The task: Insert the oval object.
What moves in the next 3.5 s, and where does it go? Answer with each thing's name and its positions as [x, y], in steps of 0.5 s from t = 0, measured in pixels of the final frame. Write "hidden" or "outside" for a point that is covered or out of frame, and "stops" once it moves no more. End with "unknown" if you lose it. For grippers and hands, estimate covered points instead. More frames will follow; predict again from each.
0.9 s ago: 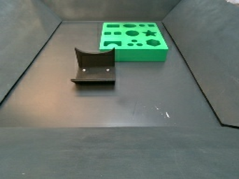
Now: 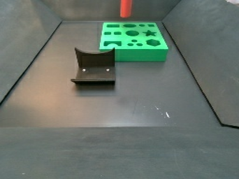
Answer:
red oval peg: [126, 4] [127, 6] [128, 7] [129, 8] [130, 9] [130, 10] [130, 12] [130, 13]

